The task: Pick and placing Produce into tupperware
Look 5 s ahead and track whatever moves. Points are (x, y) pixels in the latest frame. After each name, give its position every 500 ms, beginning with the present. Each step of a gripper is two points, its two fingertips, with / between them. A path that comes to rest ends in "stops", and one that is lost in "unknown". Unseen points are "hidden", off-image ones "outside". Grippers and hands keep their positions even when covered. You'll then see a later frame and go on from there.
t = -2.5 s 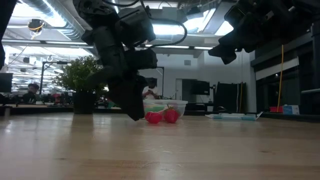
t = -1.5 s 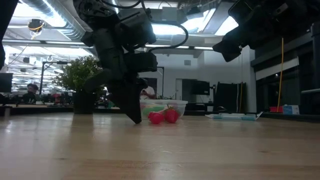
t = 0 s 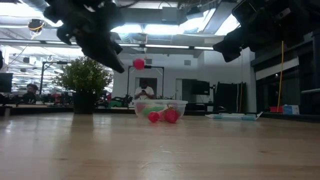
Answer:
red cherry with stem: (138, 64) (136, 40) (133, 31) (142, 43) (150, 56) (155, 72) (154, 86) (152, 92) (150, 96) (150, 97) hidden
robot's left gripper: (122, 72)/(122, 72) (123, 55)/(123, 55) (122, 45)/(122, 45) (132, 52)/(132, 52) (134, 65)/(134, 65) (150, 83)/(150, 83) (147, 91)/(147, 91) (140, 97)/(140, 97) stops

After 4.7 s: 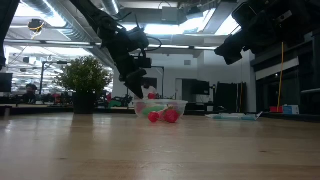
robot's left gripper: (141, 98)/(141, 98) (141, 98)/(142, 98) (147, 80)/(148, 81) (154, 64)/(154, 64) (151, 67)/(151, 67) (151, 67)/(150, 67) (151, 69)/(145, 70) (149, 87)/(142, 90) (154, 98)/(146, 101) (157, 106)/(149, 109) (153, 117)/(146, 121)

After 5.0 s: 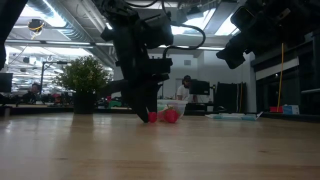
red cherry with stem: (152, 117) (152, 117) (152, 114) (149, 96) (146, 79) (143, 67) (142, 53) (143, 56) (143, 59) (143, 68) (148, 81)
robot's left gripper: (153, 117)/(146, 121) (157, 116)/(149, 120) (152, 117)/(148, 119) (149, 117)/(144, 119) (147, 81)/(144, 81) (143, 69)/(141, 69) (144, 56)/(141, 54) (144, 57)/(142, 55) (144, 61)/(144, 60) (143, 65)/(143, 64) (149, 79)/(150, 79)

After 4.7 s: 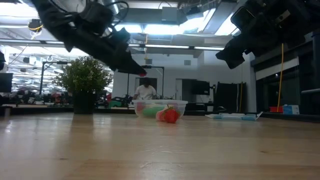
red cherry with stem: (142, 73) (151, 87) (149, 97) (149, 100) (149, 100) (149, 100) hidden hidden hidden hidden hidden
robot's left gripper: (143, 74)/(144, 73) (151, 87)/(153, 87) (149, 96)/(151, 97) (147, 99)/(149, 100) (148, 99)/(149, 100) (148, 99)/(149, 100) (148, 99)/(151, 100) (149, 83)/(151, 82) (137, 59)/(137, 55) (121, 48)/(119, 44) (112, 54)/(109, 49)
robot's right gripper: (229, 44)/(216, 56) (230, 45)/(217, 56) (230, 45)/(217, 57) (230, 45)/(217, 57) (230, 45)/(217, 57) (230, 45)/(217, 57) (231, 46)/(218, 58) (226, 43)/(215, 55) (210, 42)/(203, 52) (188, 63)/(184, 69) (177, 93)/(175, 94)

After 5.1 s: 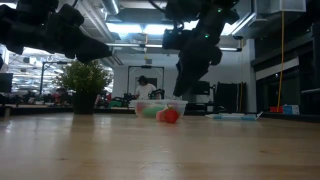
bumpy red lychee: (171, 116) (171, 116) (171, 116) (171, 116) (171, 116) (170, 116) (170, 108) (170, 87) (177, 72) (194, 65) (211, 59)
robot's left gripper: (112, 54)/(109, 49) (112, 53)/(108, 49) (111, 54)/(108, 49) (111, 54)/(108, 50) (111, 54)/(108, 50) (111, 54)/(108, 50) (111, 54)/(108, 50) (111, 55)/(108, 50) (111, 57)/(107, 53) (109, 63)/(106, 58) (109, 62)/(106, 58)
robot's right gripper: (176, 95)/(175, 94) (172, 102)/(173, 101) (168, 107)/(170, 107) (170, 117)/(172, 116) (167, 119)/(169, 117) (168, 118)/(169, 118) (169, 116)/(170, 116) (168, 82)/(169, 84) (176, 79)/(176, 81) (189, 63)/(189, 66) (206, 60)/(206, 64)

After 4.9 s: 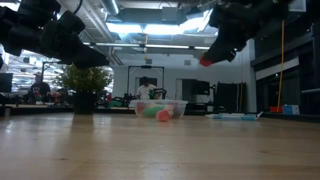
bumpy red lychee: (207, 60) (227, 56) (231, 57) (225, 61) (218, 65) (192, 72) (173, 83) (167, 92) (165, 99) (164, 103) (163, 103)
robot's right gripper: (203, 60)/(203, 64) (224, 55)/(220, 60) (233, 50)/(227, 55) (223, 60)/(221, 64) (216, 64)/(215, 67) (191, 69)/(190, 72) (170, 83)/(170, 86) (163, 96)/(164, 98) (165, 102)/(166, 104) (162, 99)/(164, 103) (160, 79)/(162, 85)

